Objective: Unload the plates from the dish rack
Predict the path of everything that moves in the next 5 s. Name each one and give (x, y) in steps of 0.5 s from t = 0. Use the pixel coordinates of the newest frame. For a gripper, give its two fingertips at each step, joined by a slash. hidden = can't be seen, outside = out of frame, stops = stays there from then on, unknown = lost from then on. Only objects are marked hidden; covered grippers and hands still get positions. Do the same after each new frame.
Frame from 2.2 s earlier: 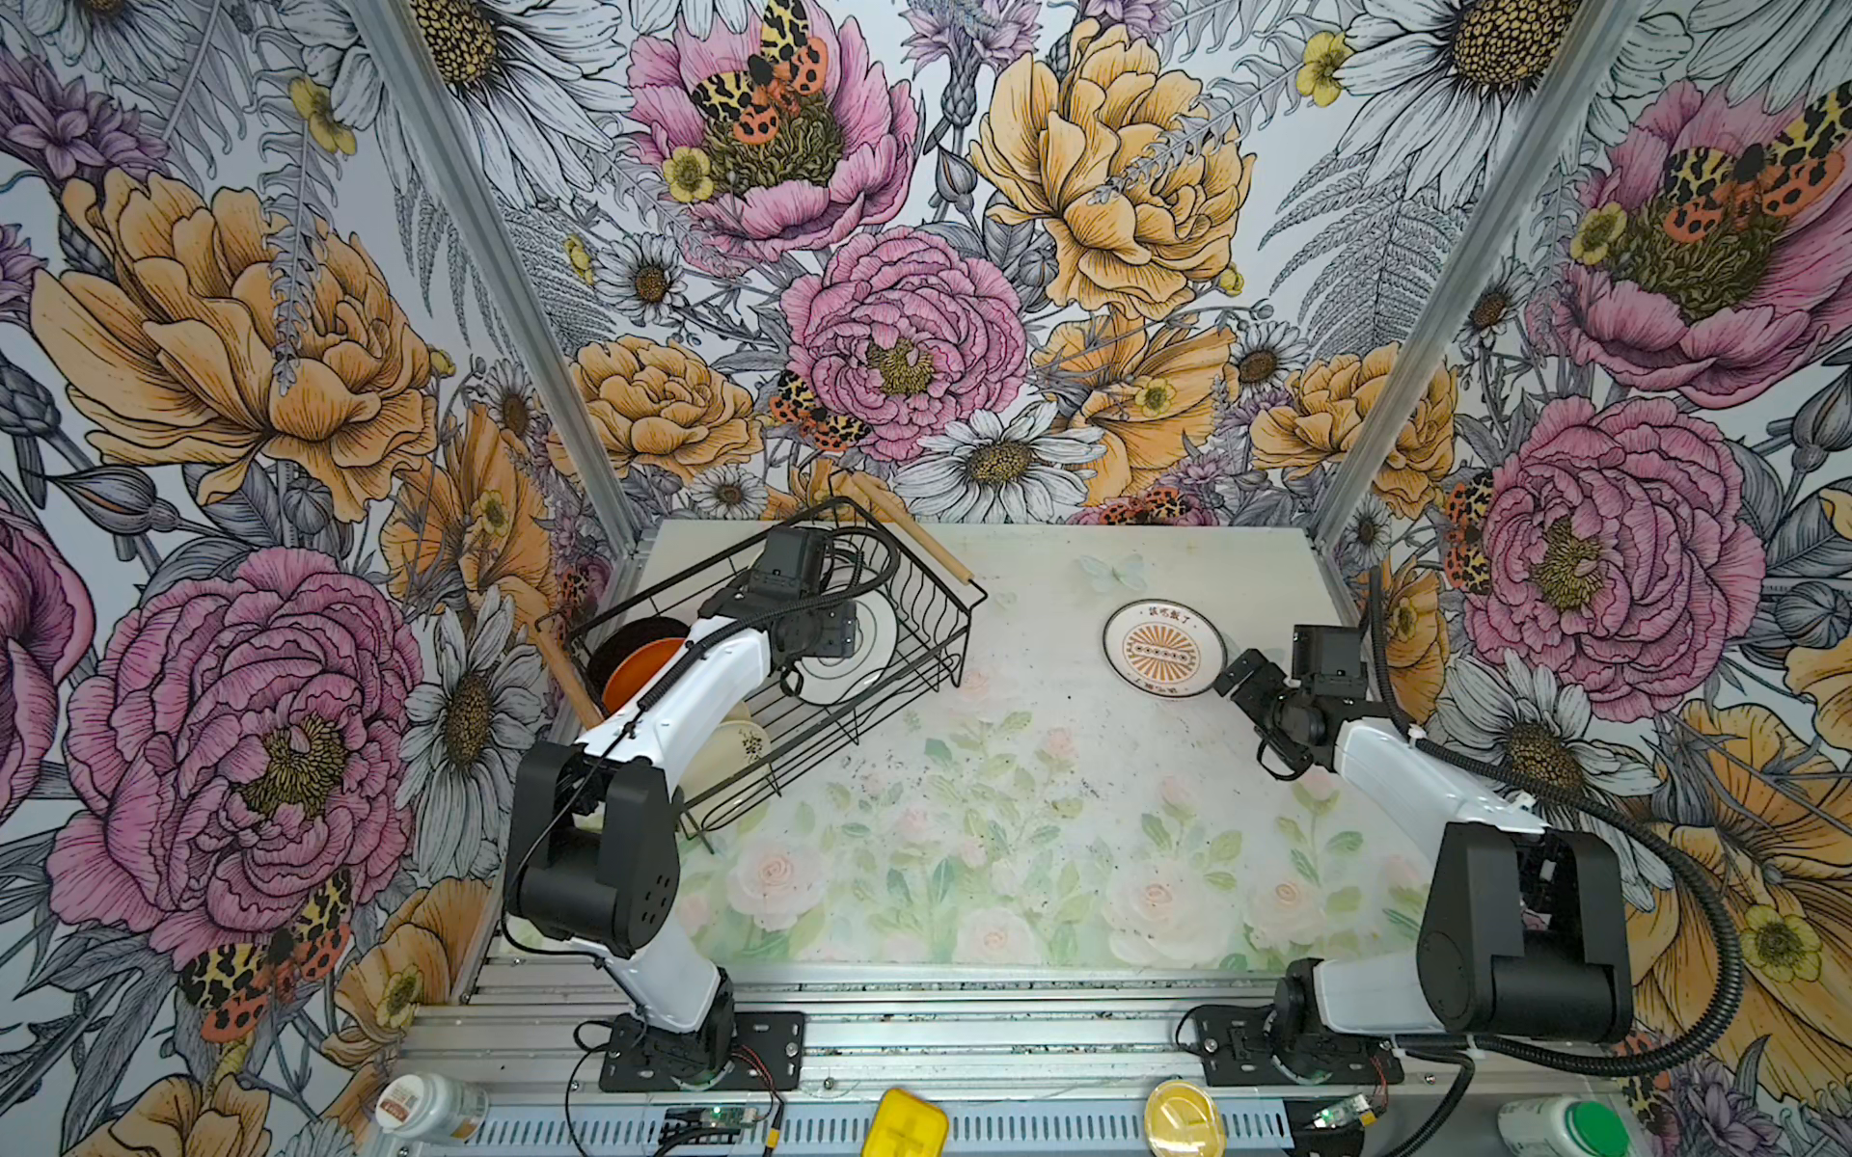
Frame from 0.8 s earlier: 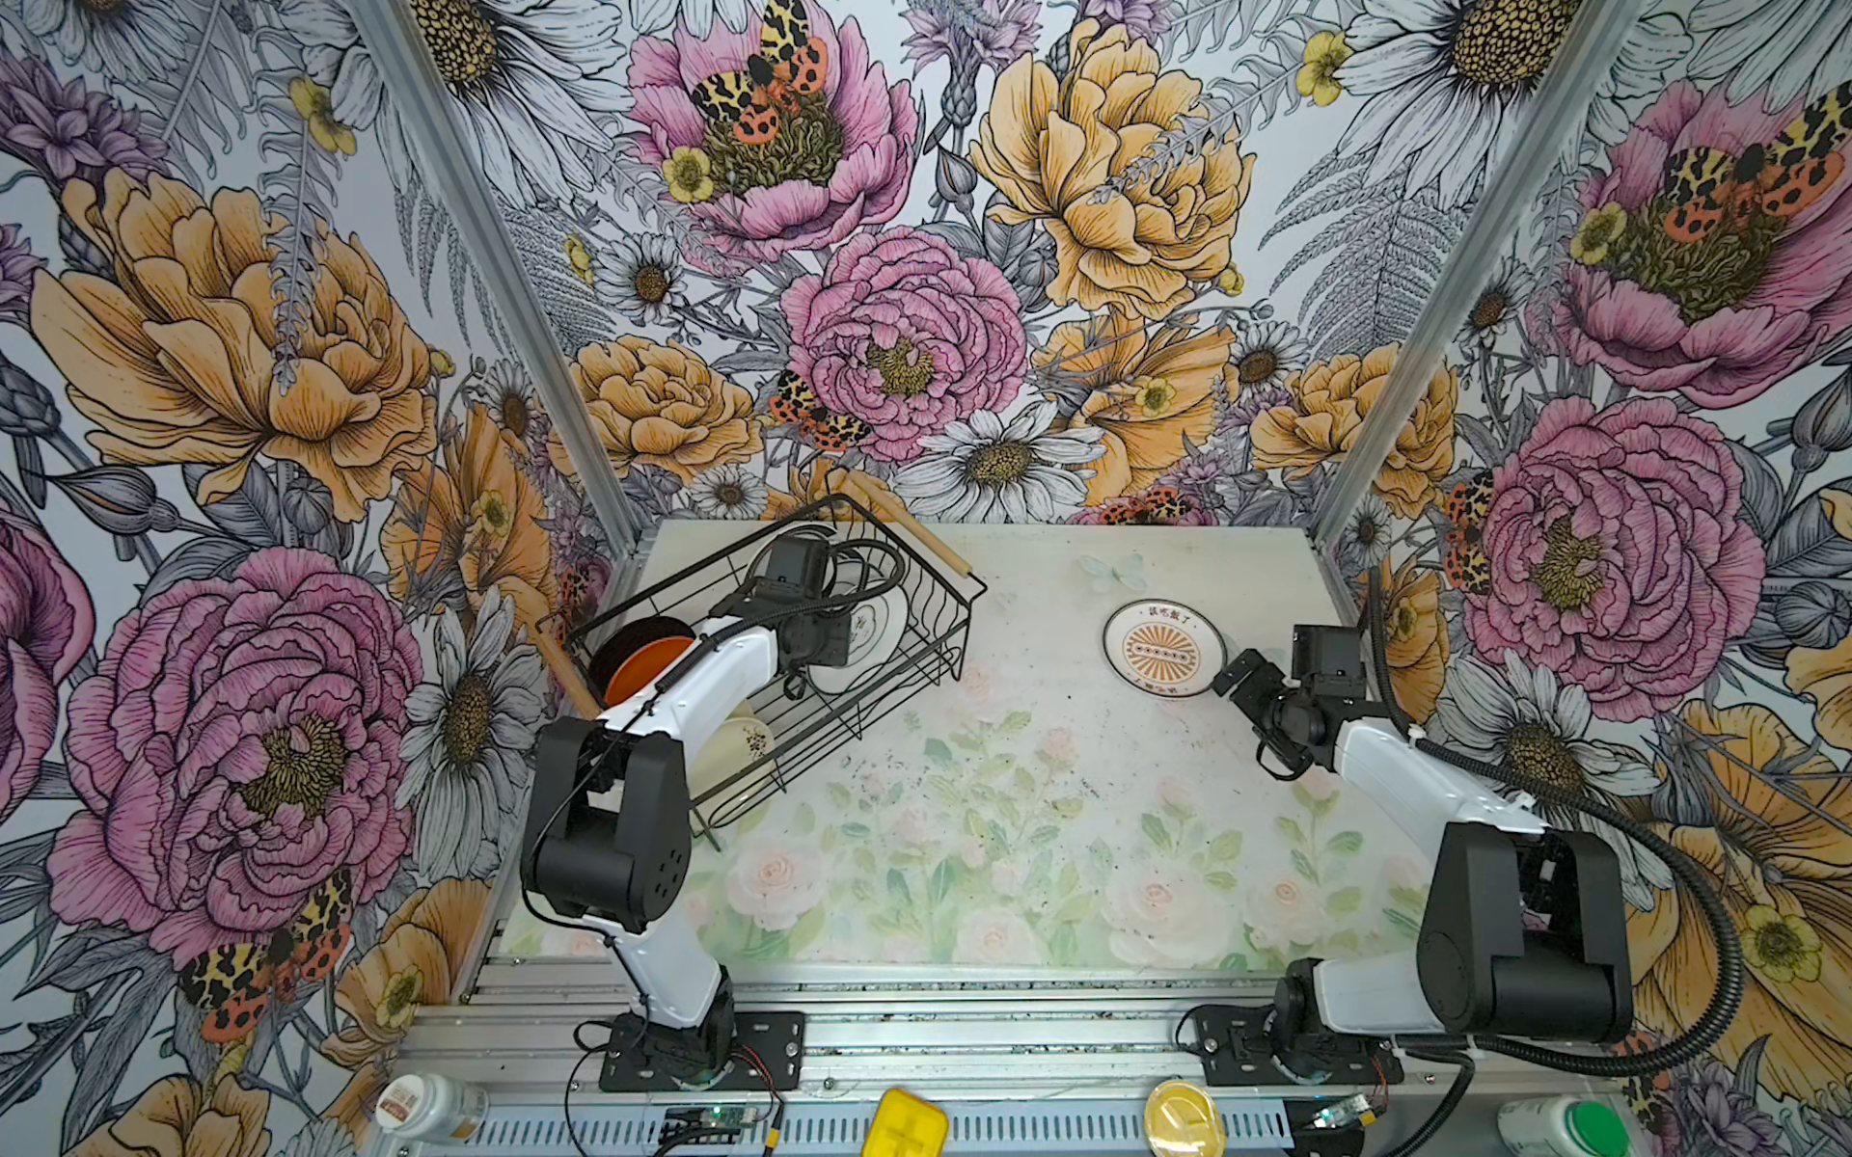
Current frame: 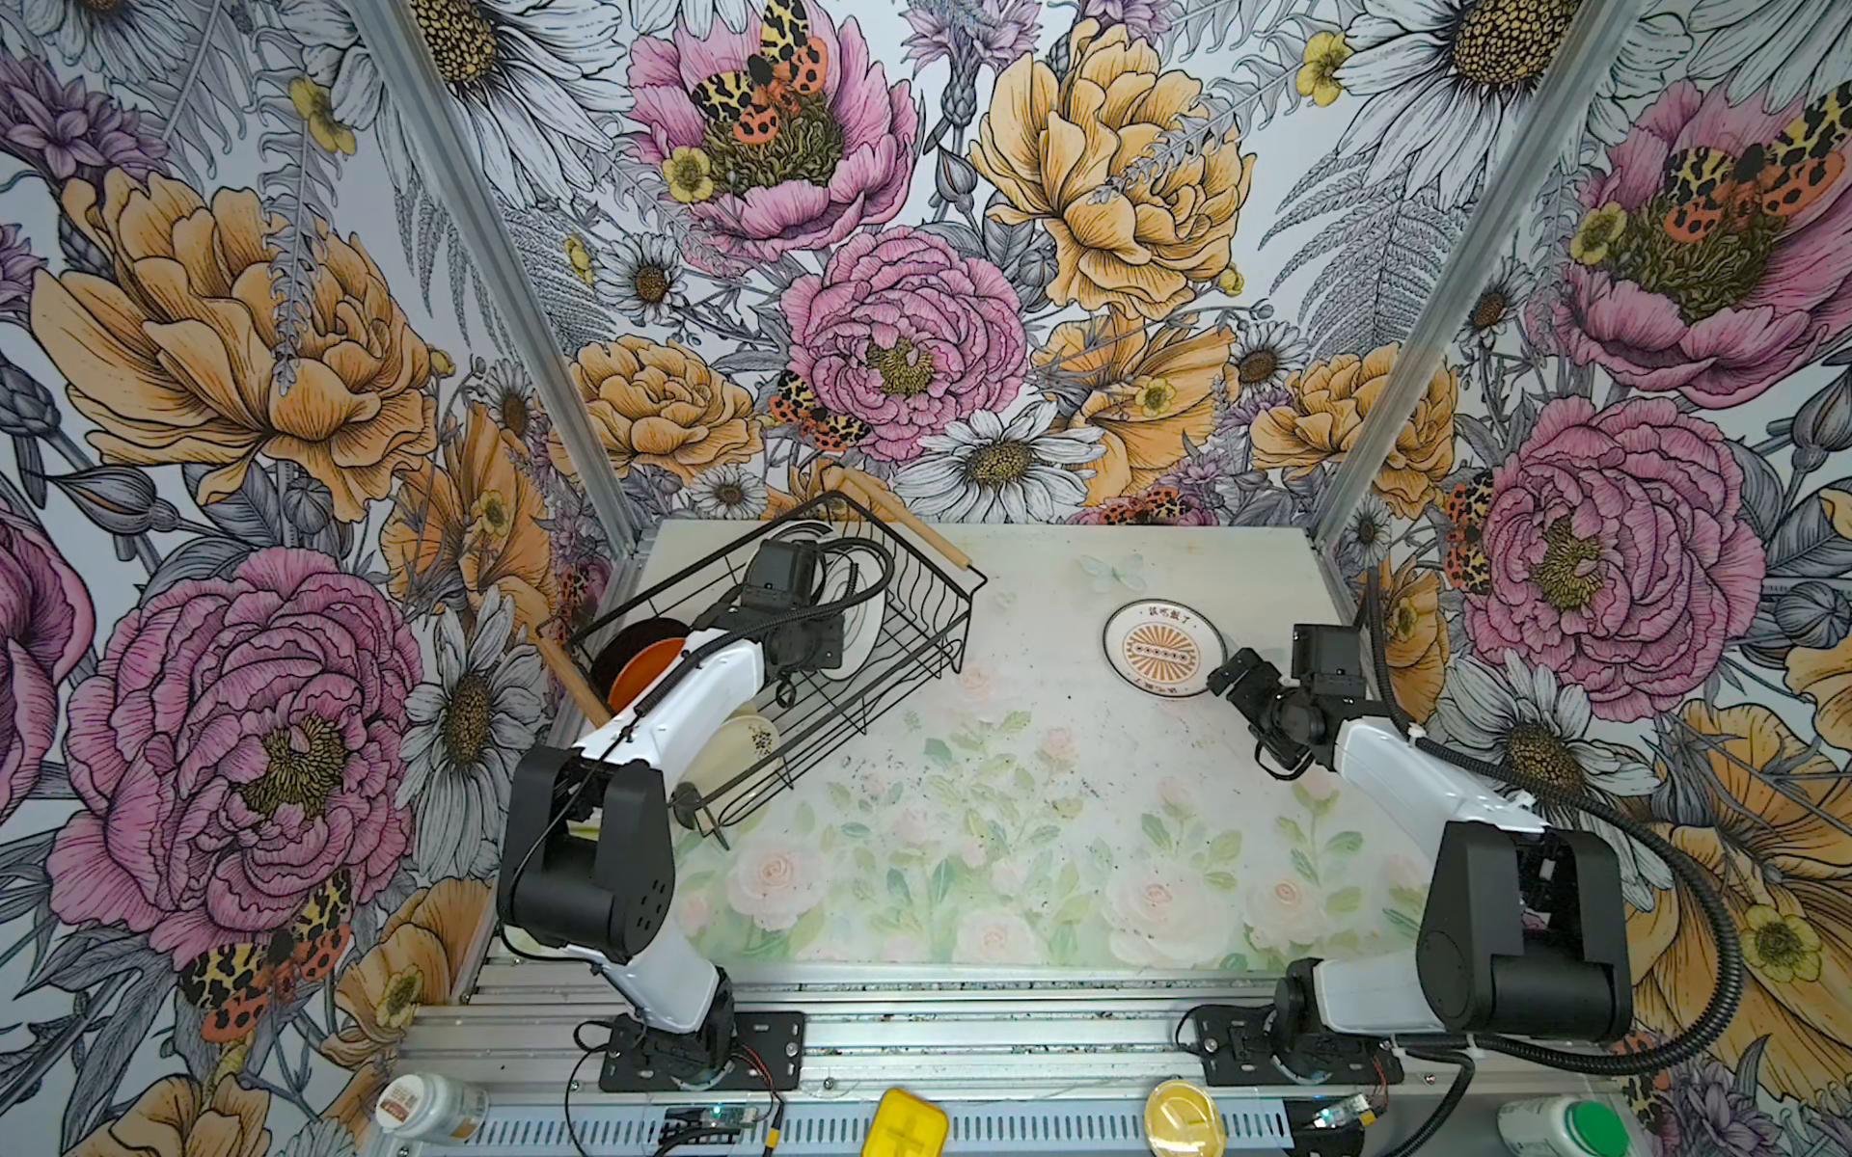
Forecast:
white plate with thin dark rim: (833, 616) (853, 568) (904, 522) (970, 559) (992, 561) (1002, 570) (1009, 583) (1093, 534) (1150, 575) (1197, 629) (1185, 639)
robot's left gripper: (819, 640)/(823, 640) (819, 594)/(825, 594) (910, 575)/(914, 573) (967, 601)/(970, 598) (984, 611)/(987, 608) (997, 623)/(1000, 620) (994, 634)/(1012, 612) (923, 626)/(962, 603) (776, 626)/(844, 595) (754, 615)/(826, 591) (757, 608)/(830, 588)
robot's right gripper: (1213, 676)/(1262, 728) (1197, 631)/(1247, 674) (1124, 610)/(1164, 629) (1063, 615)/(1082, 629) (1044, 597)/(1052, 612) (1039, 587)/(1040, 596) (1041, 591)/(1041, 593) (1124, 539)/(1129, 540) (1215, 593)/(1221, 594) (1224, 638)/(1228, 642) (1206, 653)/(1210, 657)

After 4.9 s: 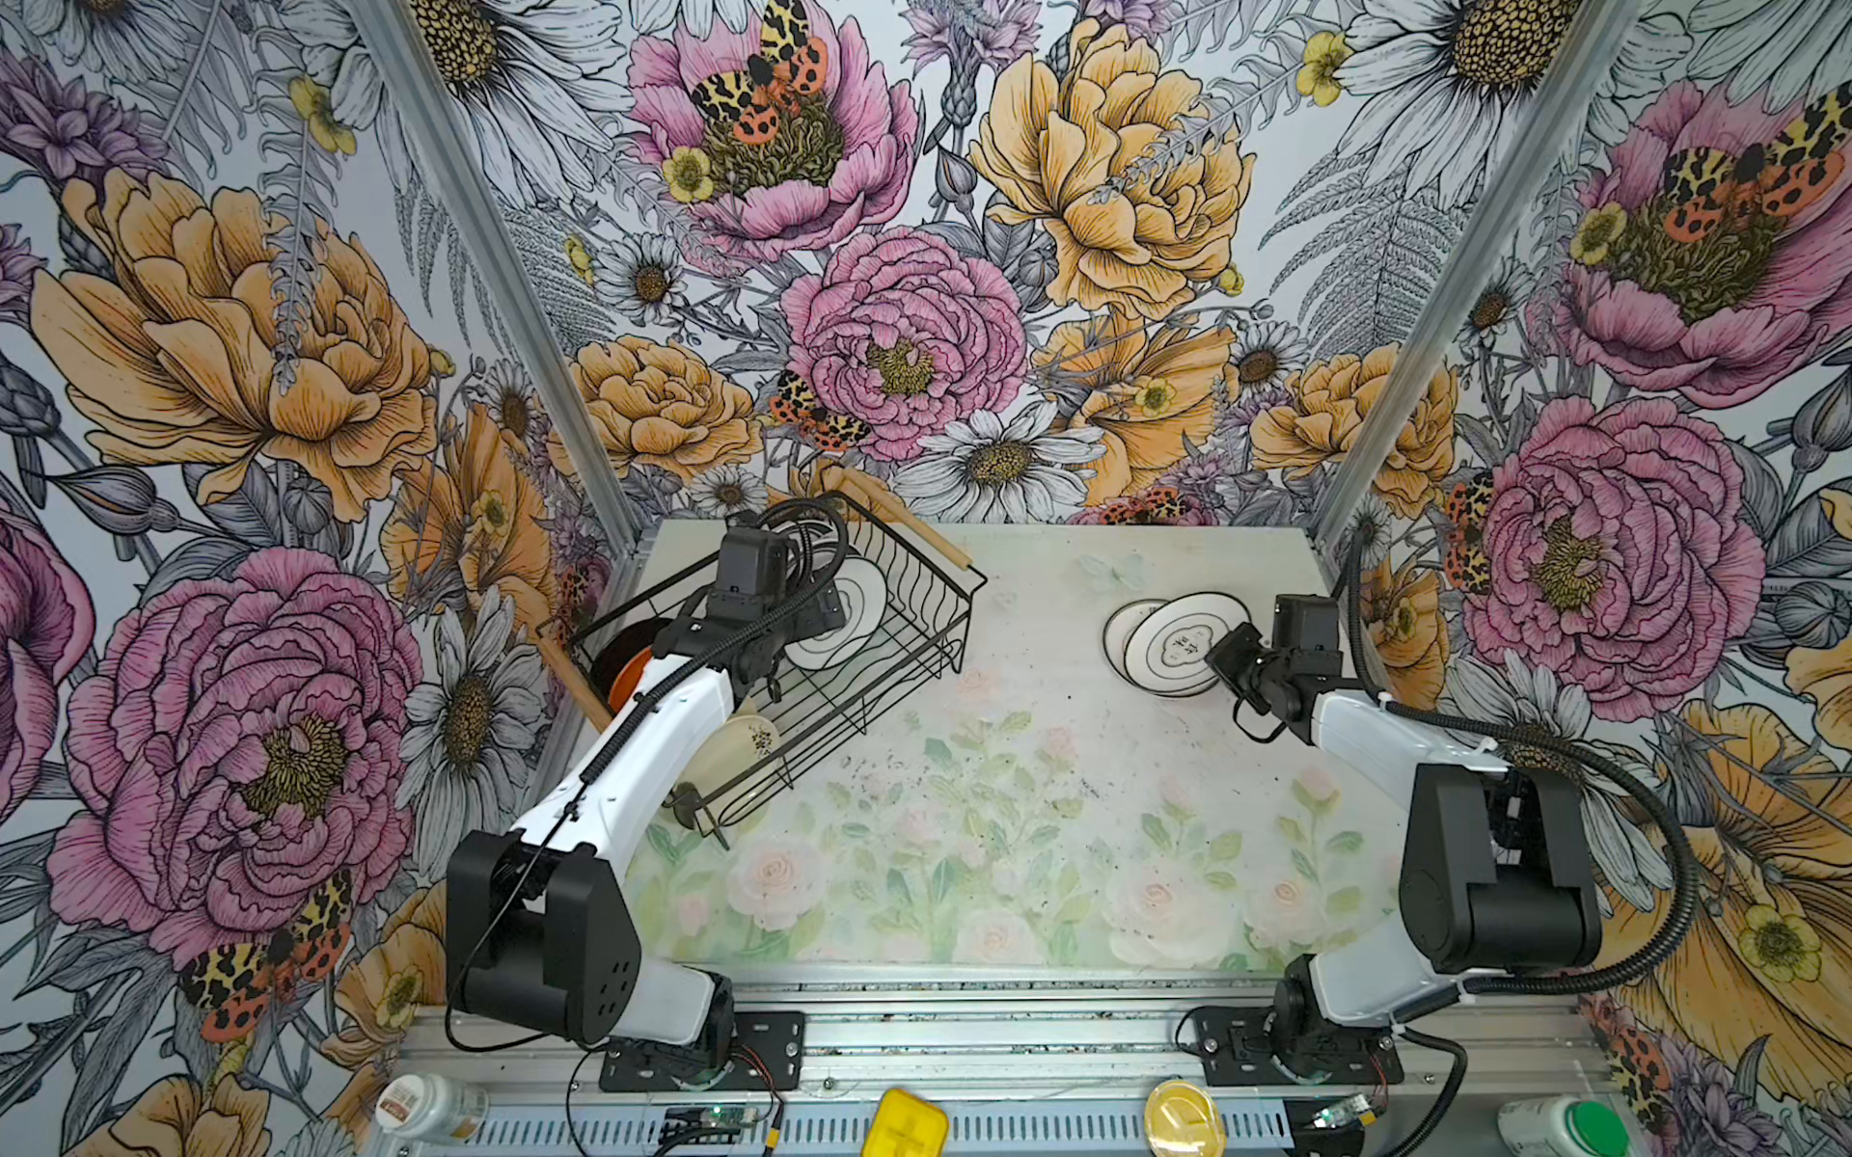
robot's left gripper: (757, 611)/(829, 590) (761, 611)/(833, 592) (765, 614)/(837, 596) (772, 616)/(843, 599) (774, 615)/(845, 600) (763, 616)/(836, 601) (748, 615)/(822, 598) (766, 618)/(838, 606) (777, 603)/(843, 596) (788, 598)/(846, 602) (790, 591)/(829, 599)
robot's right gripper: (1213, 650)/(1217, 654) (1204, 651)/(1207, 655) (1198, 648)/(1207, 663) (1195, 659)/(1214, 681) (1191, 664)/(1221, 687) (1187, 663)/(1228, 691) (1179, 653)/(1230, 682) (1165, 660)/(1217, 686) (1181, 655)/(1236, 681) (1195, 658)/(1251, 686) (1200, 662)/(1257, 689)

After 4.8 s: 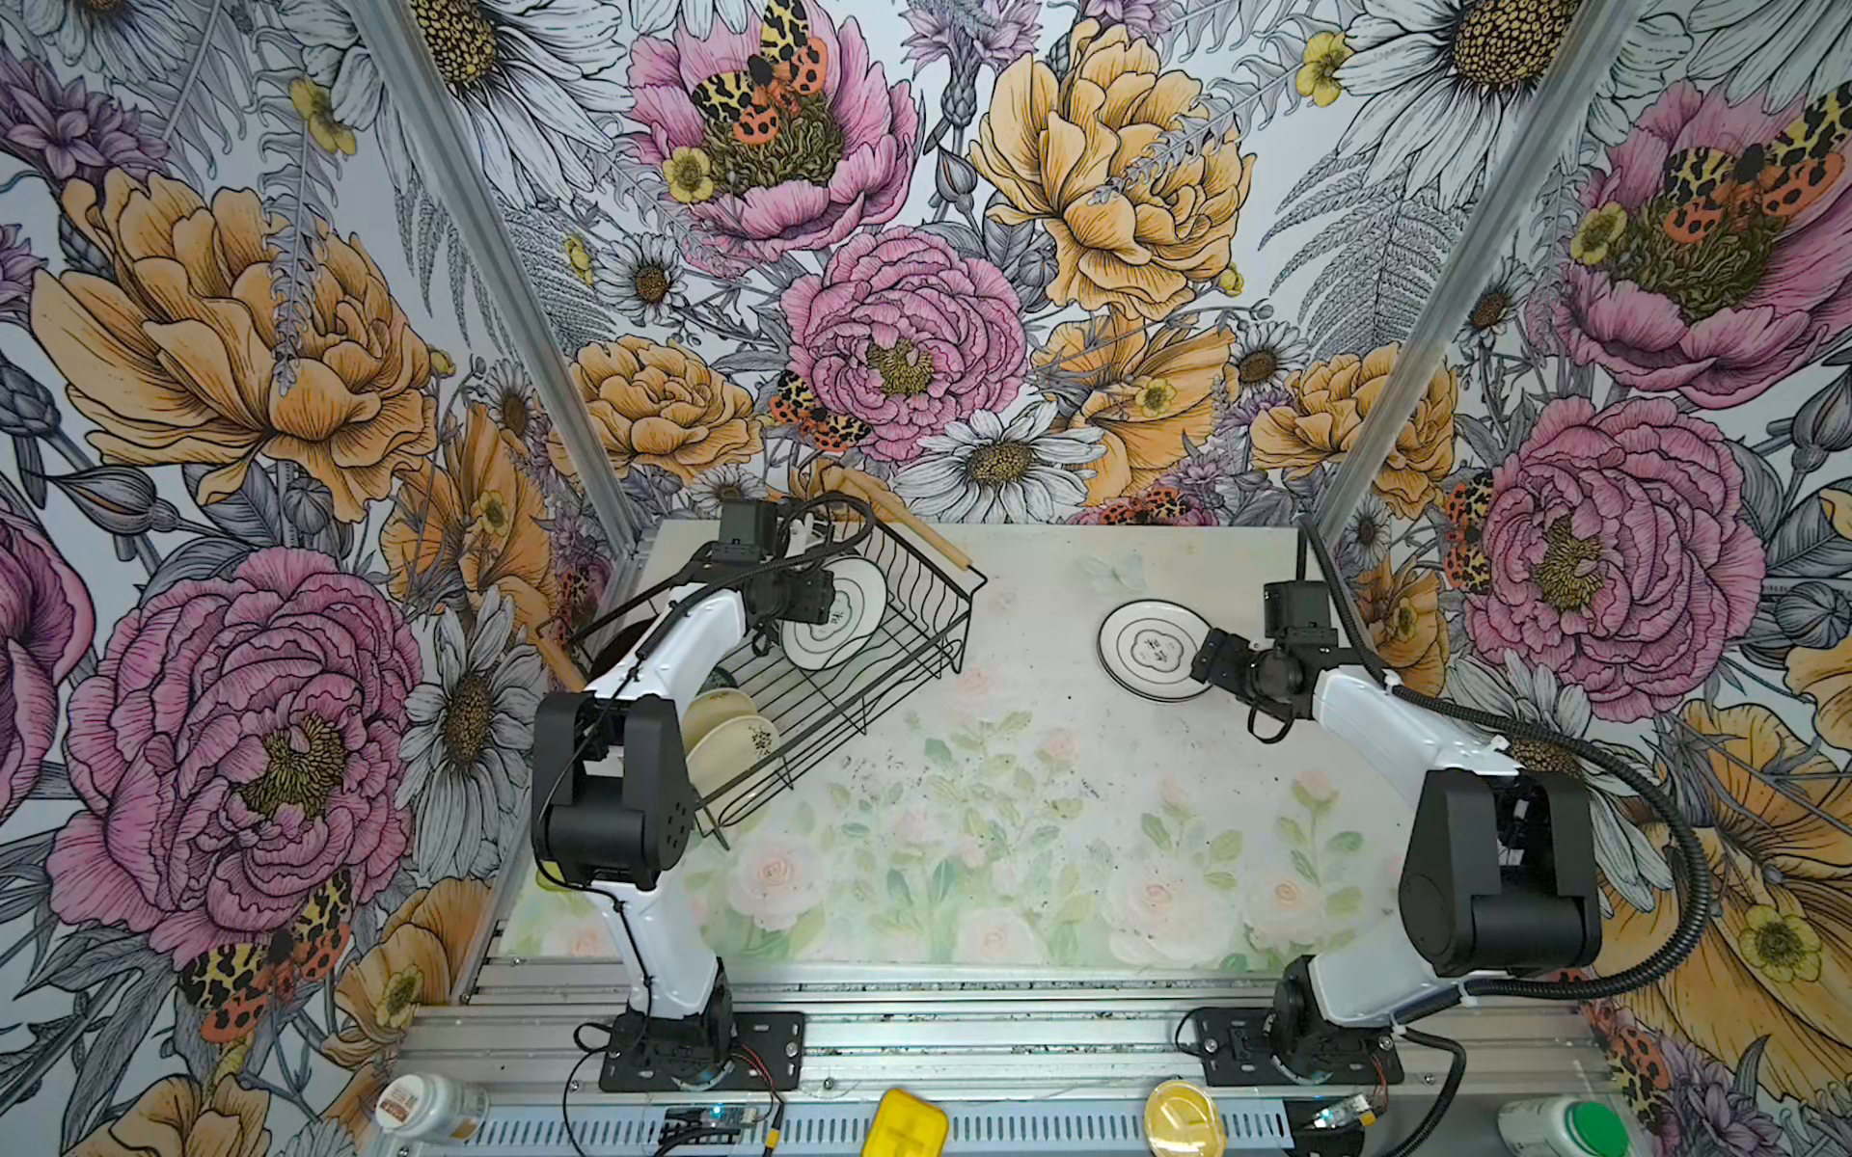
white plate with thin dark rim: (830, 613) (830, 613) (830, 612) (830, 607) (830, 590) (834, 561) (891, 541) (933, 571) (954, 582) (975, 575) (988, 571)
robot's left gripper: (788, 589)/(834, 596) (801, 593)/(821, 599) (808, 596)/(815, 599) (809, 595)/(814, 597) (801, 590)/(805, 592) (806, 557)/(812, 558) (852, 524)/(859, 523) (902, 601)/(907, 598) (933, 592)/(936, 588) (951, 599)/(954, 596) (965, 597)/(968, 593)
robot's right gripper: (1197, 661)/(1254, 689) (1209, 660)/(1265, 688) (1210, 658)/(1264, 684) (1207, 657)/(1259, 681) (1205, 657)/(1258, 681) (1201, 657)/(1253, 681) (1191, 635)/(1242, 659) (1141, 628)/(1174, 650) (1044, 619)/(1062, 639) (1013, 587)/(1020, 602) (1015, 587)/(1017, 594)

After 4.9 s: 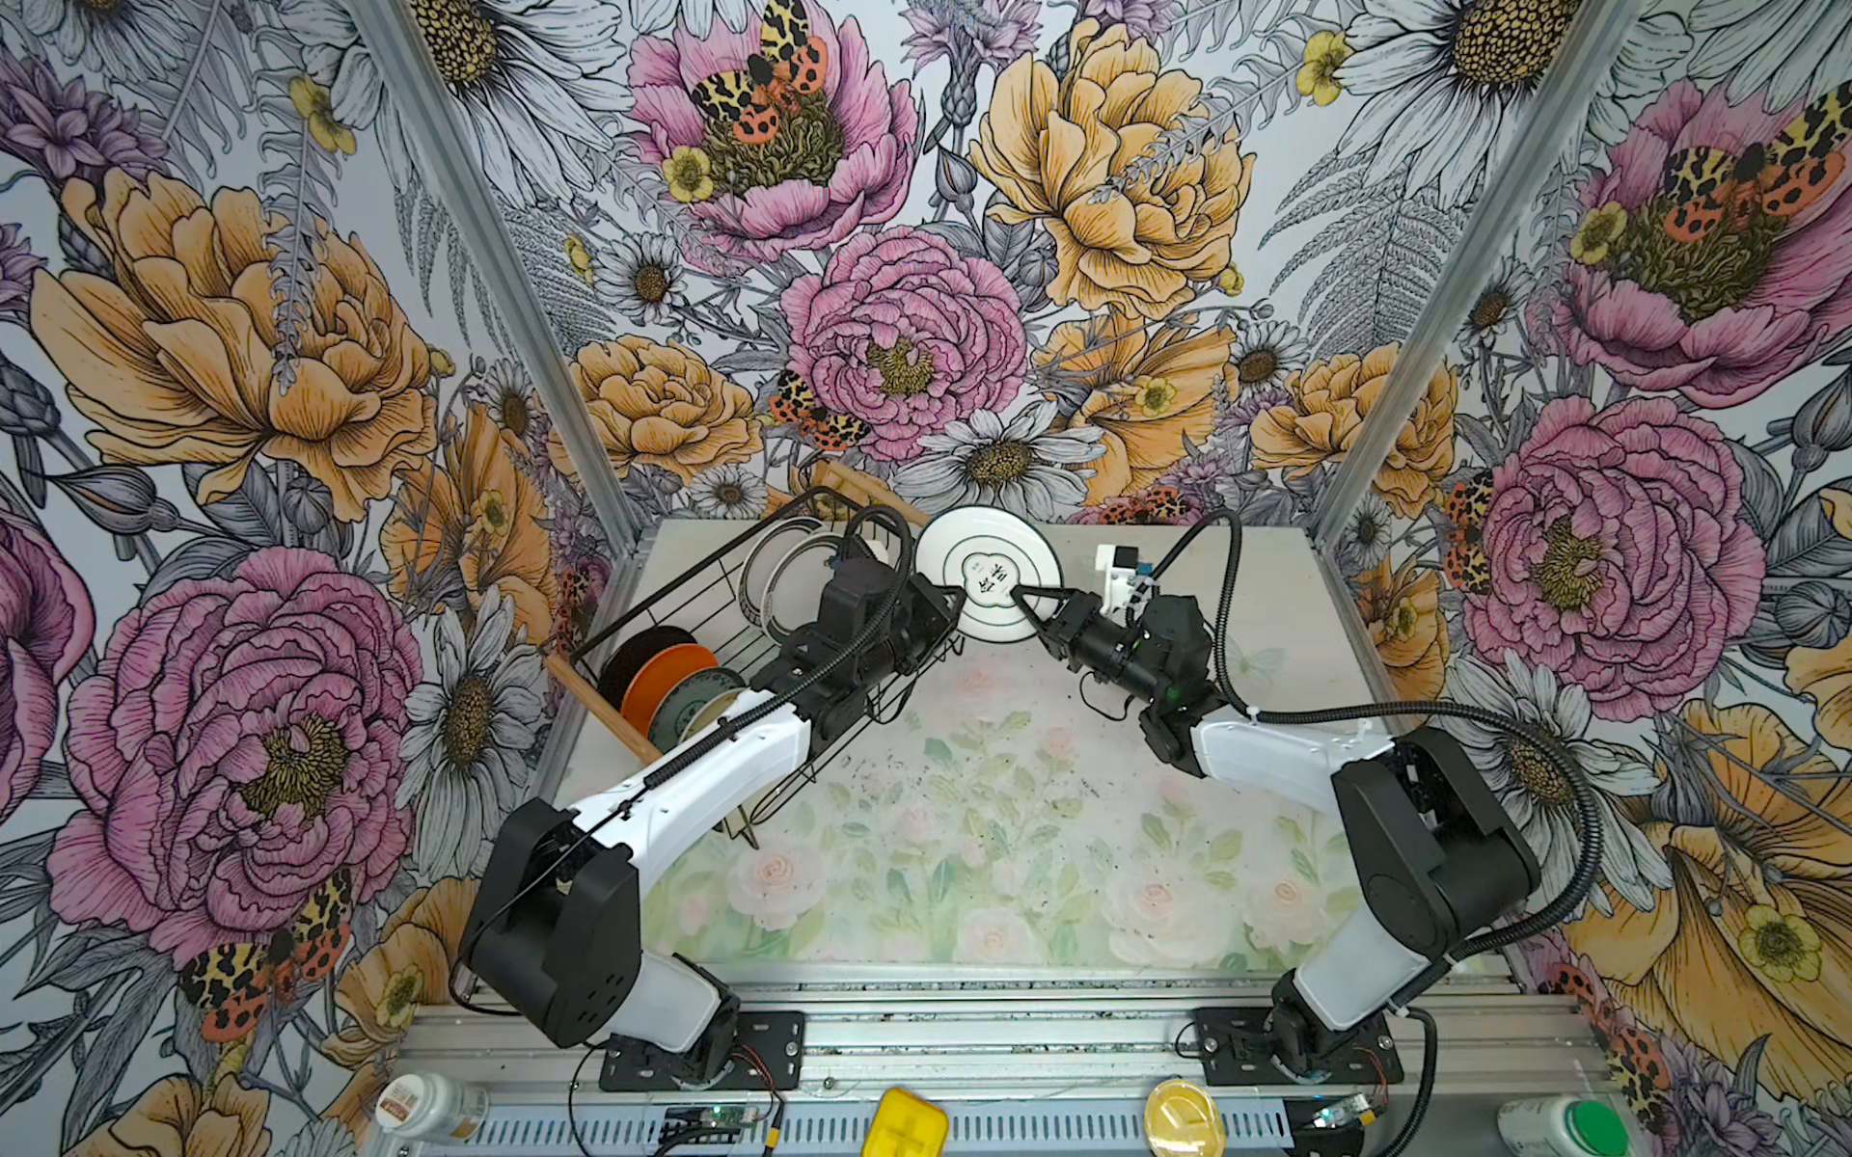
white plate with thin dark rim: (987, 573) (992, 567) (1002, 569) (1113, 557) (1220, 561) (1210, 632) (1184, 640) (1177, 644) stops
robot's left gripper: (963, 599)/(966, 595) (968, 592)/(970, 588) (964, 612)/(988, 585) (860, 556)/(911, 533) (763, 568)/(844, 556) (789, 588)/(867, 588) (772, 576)/(851, 574) (761, 570)/(842, 566) (759, 574)/(840, 568) stops
robot's right gripper: (1013, 590)/(1015, 597) (1018, 582)/(1020, 587) (1026, 581)/(1027, 583) (1142, 520)/(1146, 520) (1259, 571)/(1264, 572) (1234, 640)/(1238, 643) (1212, 646)/(1214, 649) (1201, 648)/(1207, 655) (1199, 651)/(1217, 667) (1192, 648)/(1224, 670) (1191, 659)/(1226, 679)

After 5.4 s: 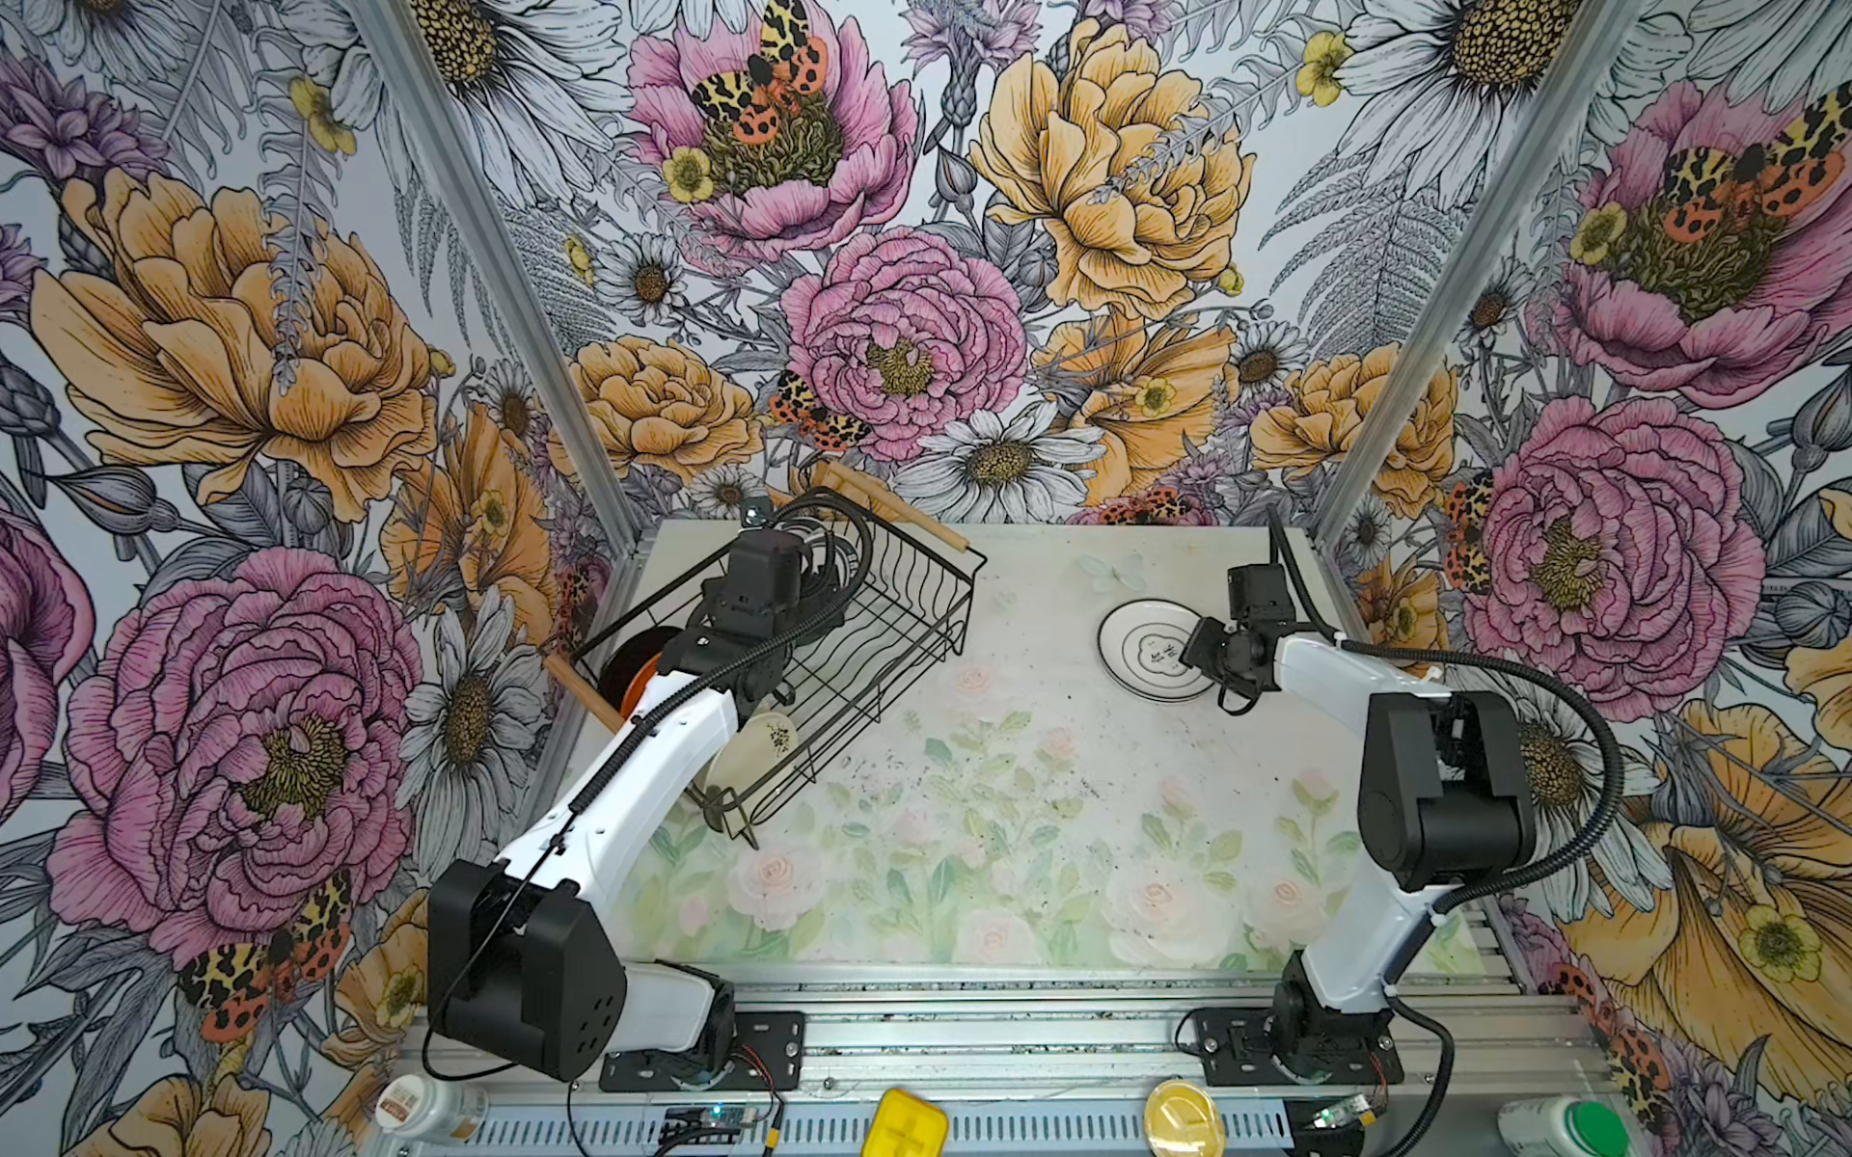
white plate with green and red rim: (805, 590) (805, 590) (805, 590) (805, 590) (805, 590) (805, 590) (803, 590) (798, 590) (791, 585) (783, 550) (832, 520)
robot's left gripper: (743, 586)/(822, 577) (700, 594)/(778, 575) (730, 608)/(804, 596) (757, 586)/(826, 589) (762, 574)/(821, 586) (776, 575)/(815, 586) (786, 588)/(801, 592) (789, 589)/(796, 591) (785, 589)/(793, 592) (771, 564)/(779, 566) (828, 511)/(837, 510)
robot's right gripper: (1189, 651)/(1224, 670) (1187, 661)/(1224, 680) (1183, 658)/(1220, 677) (1183, 656)/(1222, 678) (1190, 652)/(1230, 674) (1195, 651)/(1233, 674) (1206, 651)/(1243, 673) (1206, 651)/(1242, 673) (1203, 648)/(1238, 670) (1205, 639)/(1242, 662) (1211, 595)/(1251, 615)

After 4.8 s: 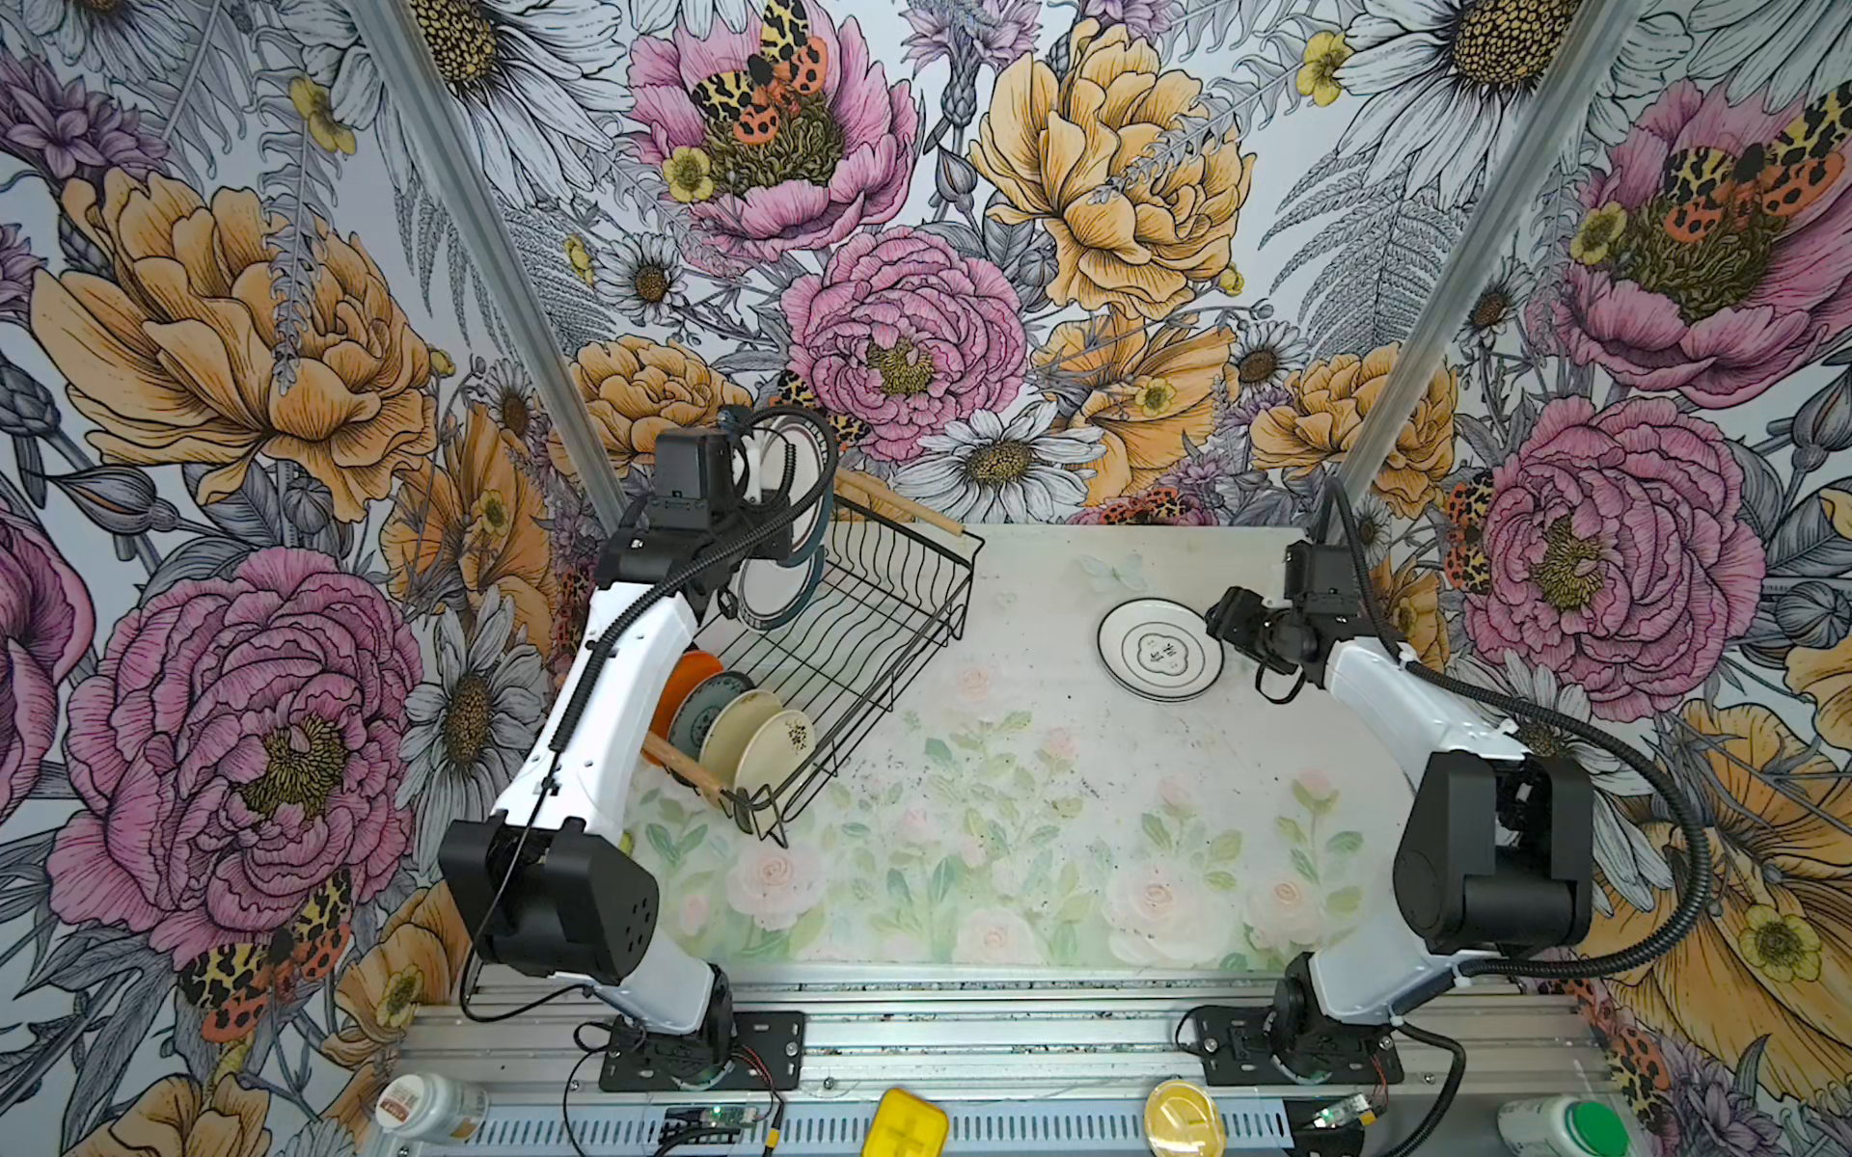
white plate with green and red rim: (781, 506) (908, 541) (995, 552) (1018, 568) (1027, 572) (1030, 570) (1061, 548) (1160, 501) (1204, 589) (1207, 637) (1188, 645)
robot's left gripper: (771, 510)/(780, 510) (915, 564)/(922, 562) (983, 581)/(989, 578) (1008, 600)/(1012, 596) (1015, 601)/(1019, 597) (1013, 610)/(1030, 590) (952, 596)/(973, 569) (820, 596)/(861, 560) (768, 610)/(835, 583) (768, 597)/(848, 582) (753, 580)/(834, 565)
robot's right gripper: (1211, 615)/(1250, 637) (1168, 591)/(1203, 608) (1115, 605)/(1133, 620) (1065, 600)/(1074, 612) (1061, 588)/(1063, 594) (1061, 589)/(1061, 591) (1083, 563)/(1084, 564) (1219, 504)/(1224, 504) (1251, 612)/(1256, 615) (1234, 651)/(1238, 655) (1207, 658)/(1209, 661)

